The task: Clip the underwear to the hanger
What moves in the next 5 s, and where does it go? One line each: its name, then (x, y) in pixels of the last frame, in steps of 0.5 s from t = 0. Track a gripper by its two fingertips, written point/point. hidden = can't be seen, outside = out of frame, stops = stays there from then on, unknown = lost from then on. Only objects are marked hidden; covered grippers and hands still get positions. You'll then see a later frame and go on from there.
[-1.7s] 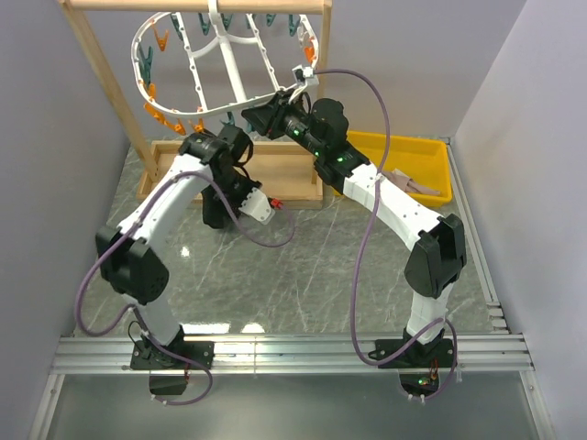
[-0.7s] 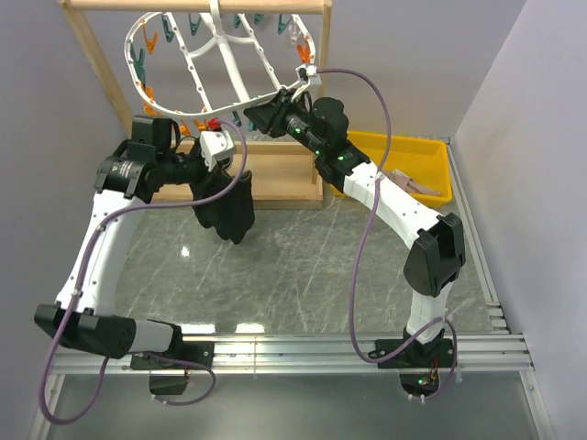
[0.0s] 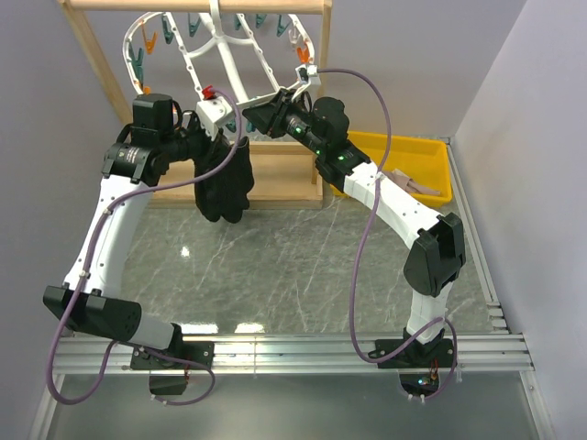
robot's left gripper: (230, 149)/(230, 149) (232, 144)/(232, 144) (234, 142)/(234, 142) (234, 139)/(234, 139) (235, 139)/(235, 139) (235, 135)/(235, 135) (240, 136)/(240, 136) (235, 135)/(235, 135) (235, 133)/(235, 133) (234, 129)/(234, 129) (232, 128)/(232, 128)

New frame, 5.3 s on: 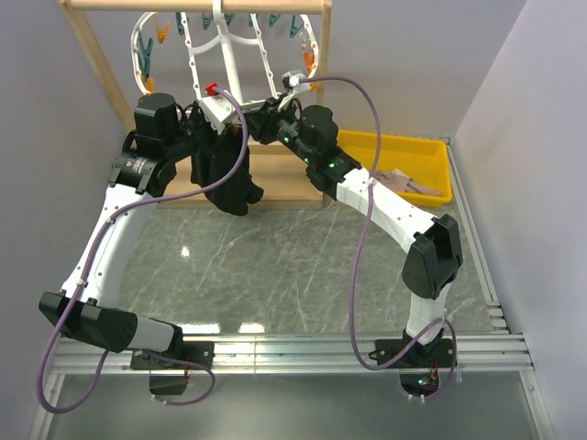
robot's left gripper: (232, 127)/(232, 127) (231, 126)/(231, 126) (231, 125)/(231, 125) (230, 125)/(230, 125) (230, 125)/(230, 125) (230, 125)/(230, 125) (230, 123)/(230, 123) (232, 123)/(232, 123) (232, 123)/(234, 125) (230, 120)/(244, 138) (223, 142)/(247, 170)
robot's right gripper: (240, 116)/(244, 115) (239, 116)/(244, 115) (238, 117)/(244, 115) (236, 119)/(245, 116) (237, 118)/(246, 116) (236, 117)/(248, 115) (234, 116)/(252, 113) (235, 115)/(254, 114) (244, 114)/(263, 113) (266, 124)/(286, 119) (298, 158)/(322, 147)

